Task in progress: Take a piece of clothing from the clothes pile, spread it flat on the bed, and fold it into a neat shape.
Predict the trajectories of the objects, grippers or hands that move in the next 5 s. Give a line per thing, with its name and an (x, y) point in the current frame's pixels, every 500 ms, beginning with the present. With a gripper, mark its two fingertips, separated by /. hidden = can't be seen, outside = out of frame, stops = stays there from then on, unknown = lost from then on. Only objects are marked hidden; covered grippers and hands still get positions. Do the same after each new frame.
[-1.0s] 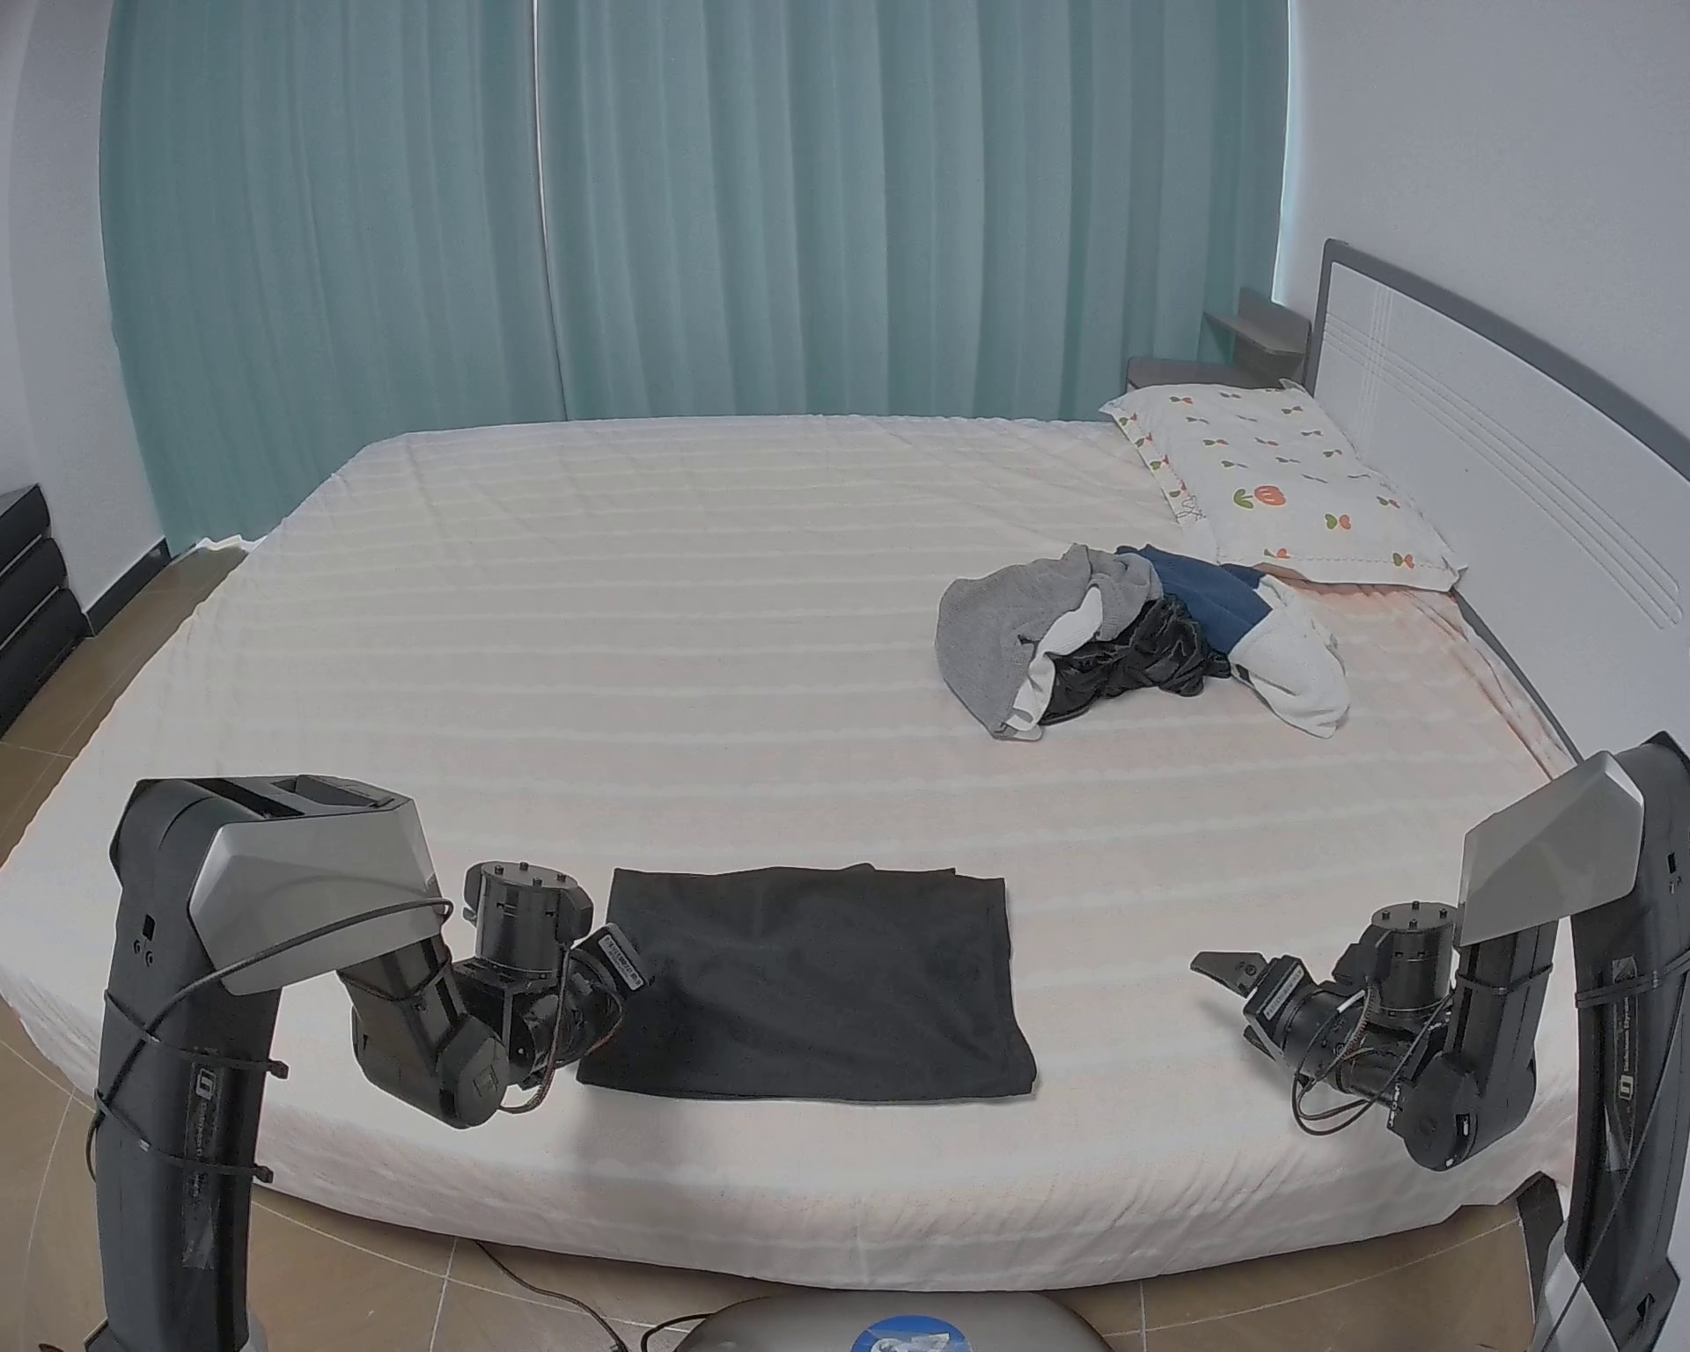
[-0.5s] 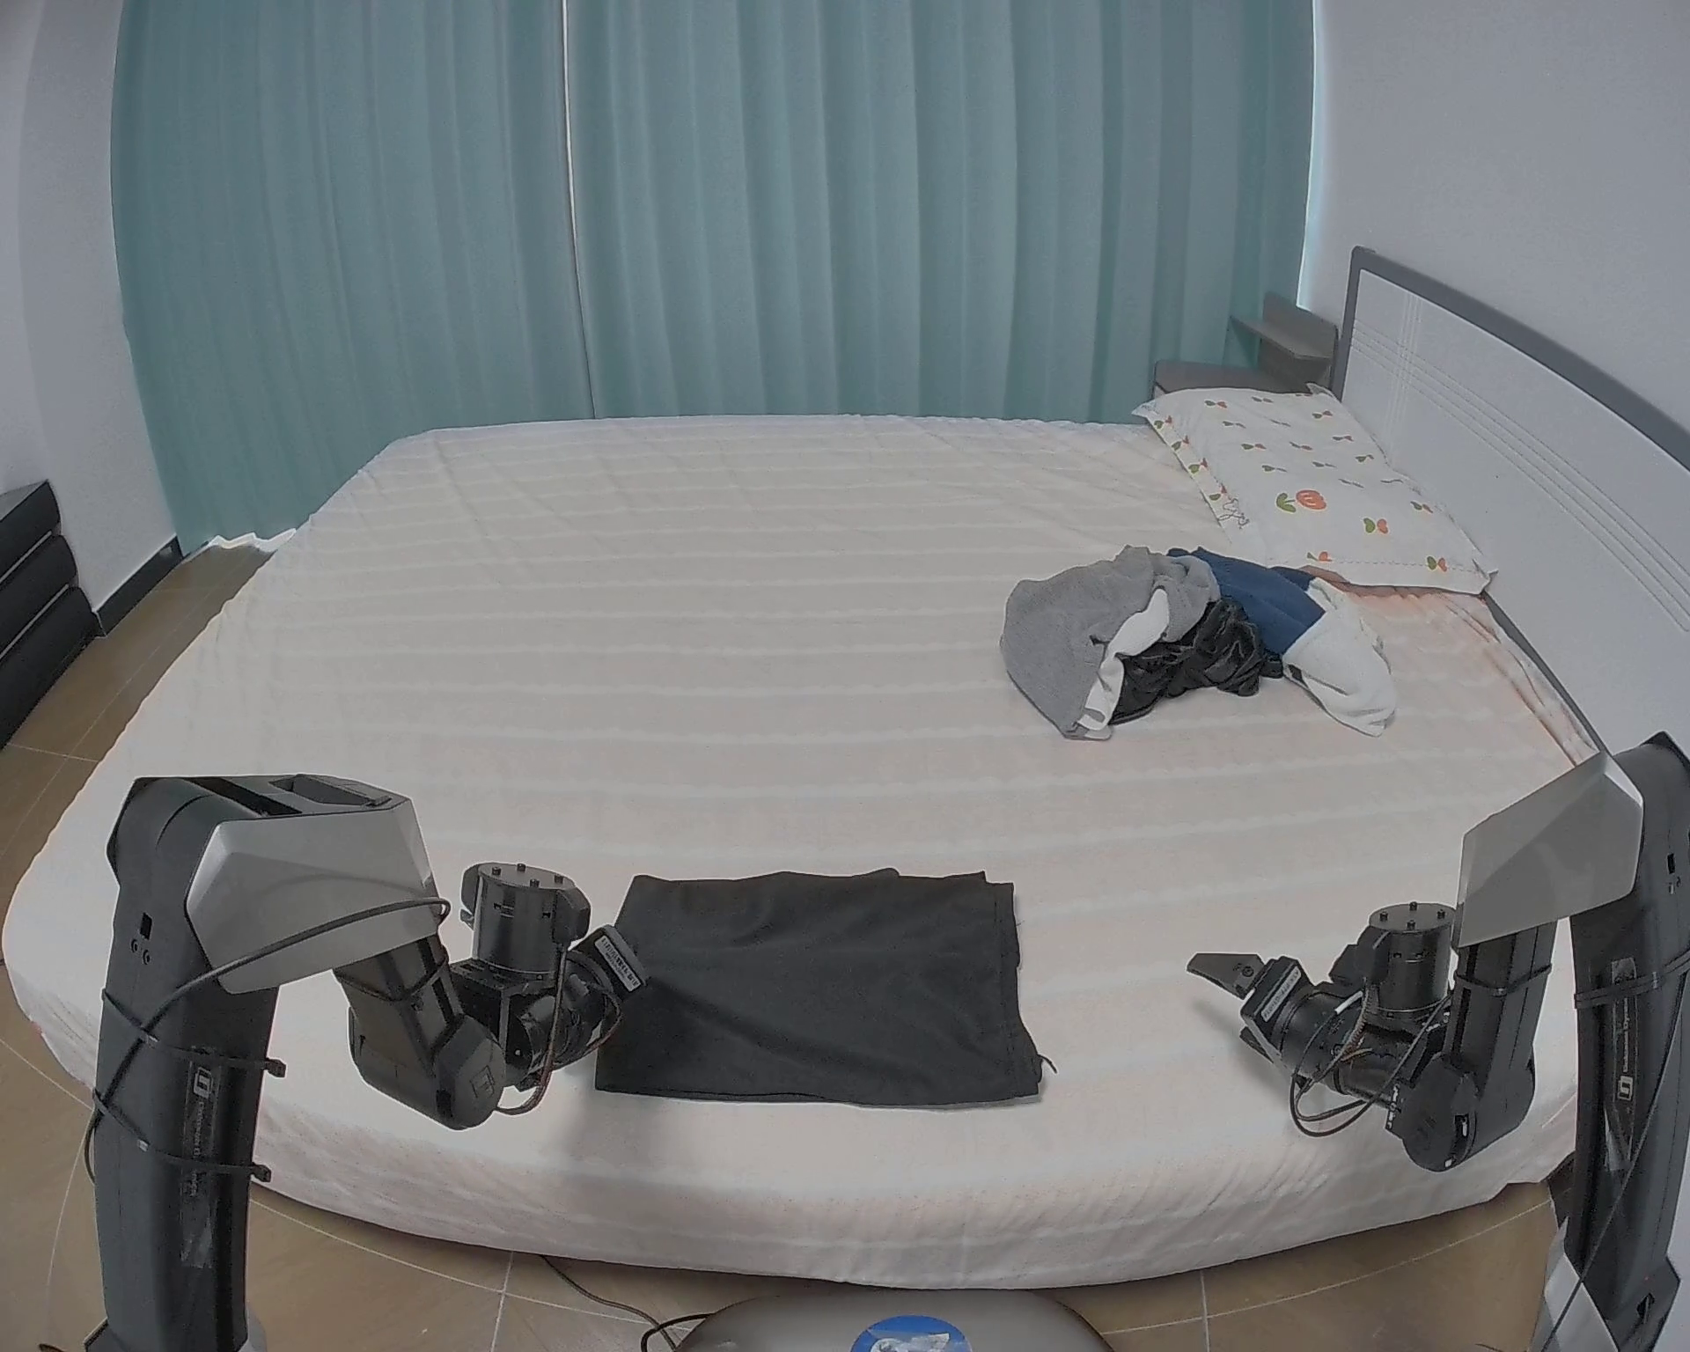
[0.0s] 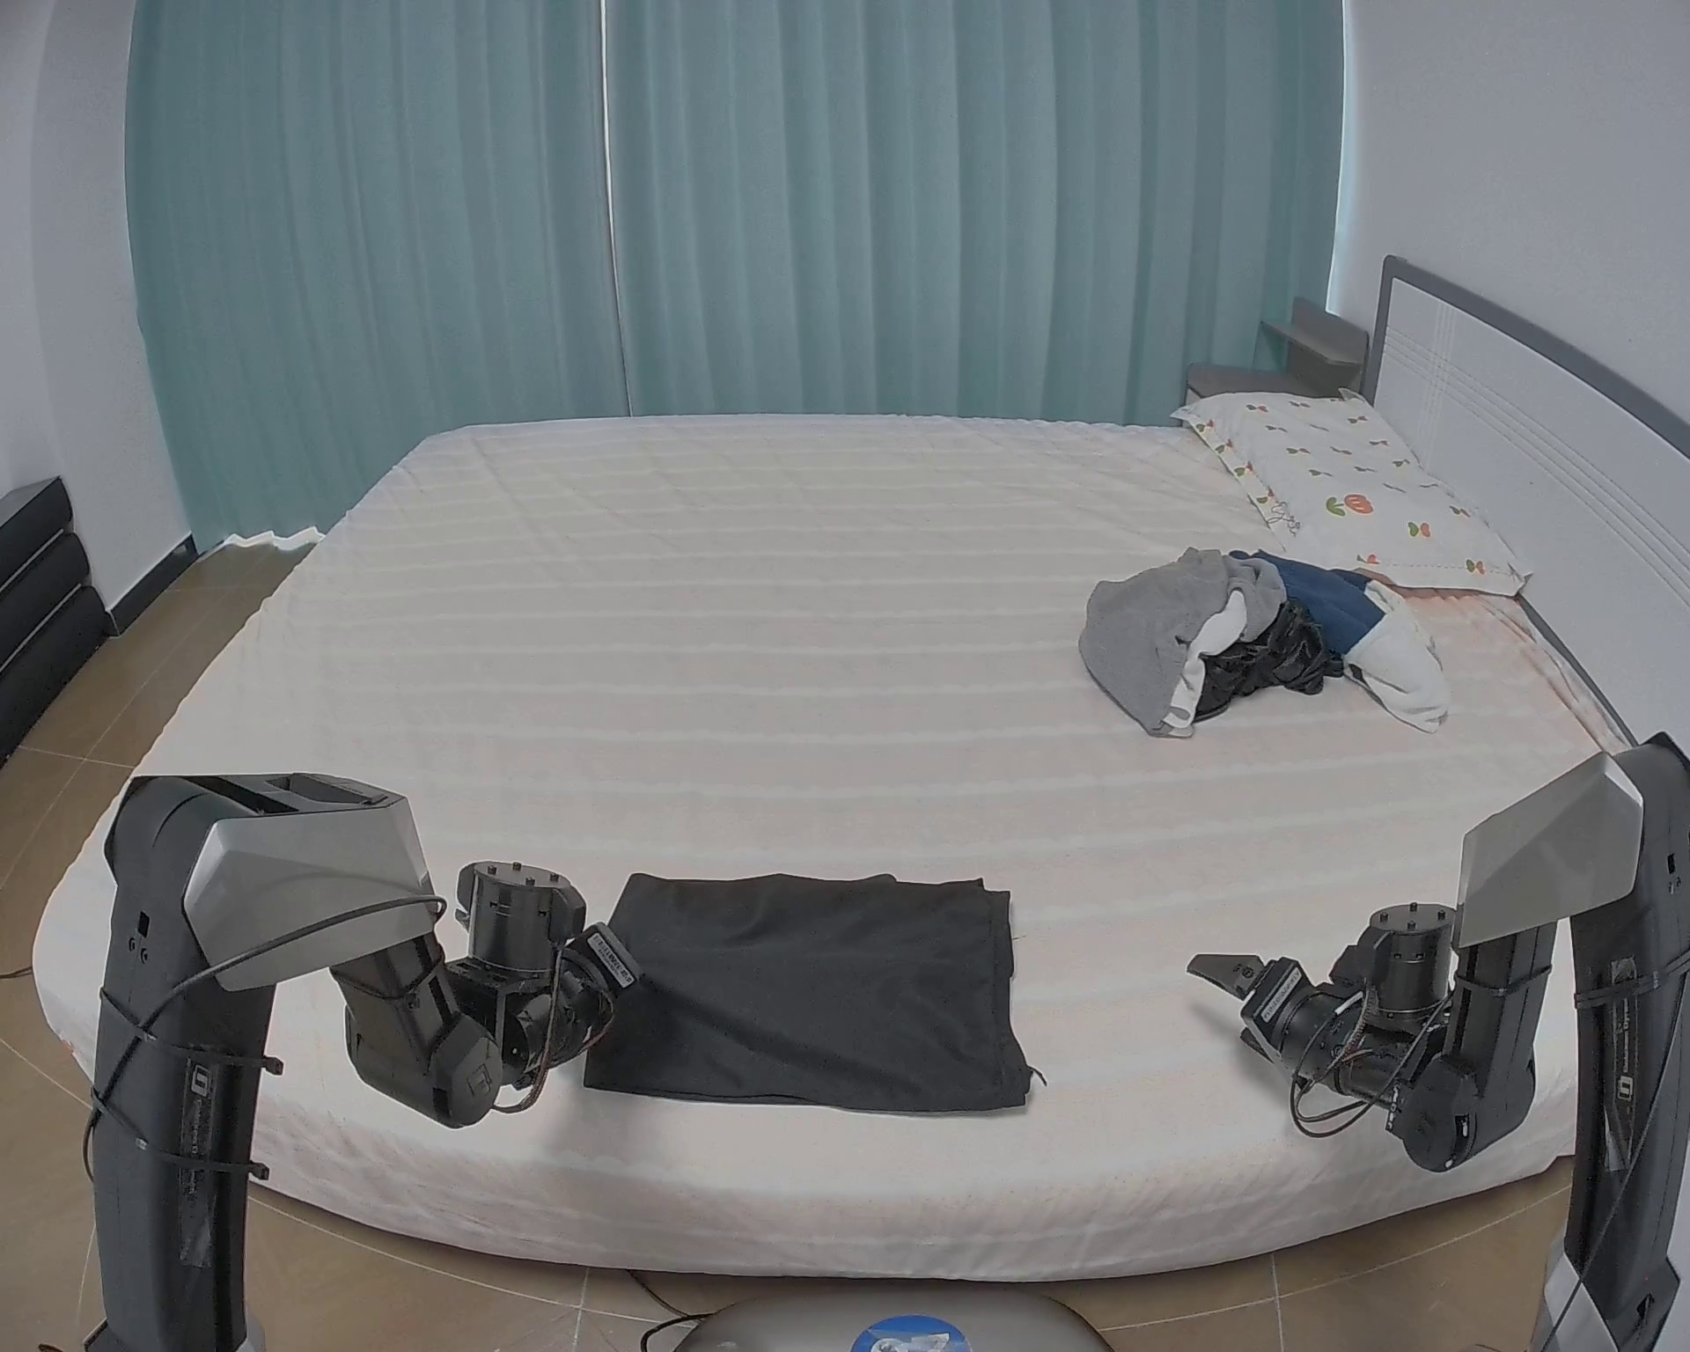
robot's left gripper: (602, 964)/(608, 960) (598, 968)/(603, 964) (596, 972)/(601, 968) (595, 988)/(600, 984) (551, 1006)/(630, 935) (490, 935)/(563, 853) (340, 756)/(429, 670) (83, 703)/(181, 646) outside/(42, 831) outside/(72, 1076) (41, 1096)/(168, 1163)
robot's right gripper: (1198, 955)/(1247, 1024) (1198, 956)/(1247, 1024) (1197, 956)/(1247, 1024) (1197, 957)/(1247, 1025) (1195, 956)/(1245, 1025) (1221, 921)/(1271, 992) (1323, 784)/(1392, 829) (1499, 792)/(1579, 777) (1554, 1050)/(1642, 974) (1587, 1126)/outside (1577, 1146)/(1686, 1056)

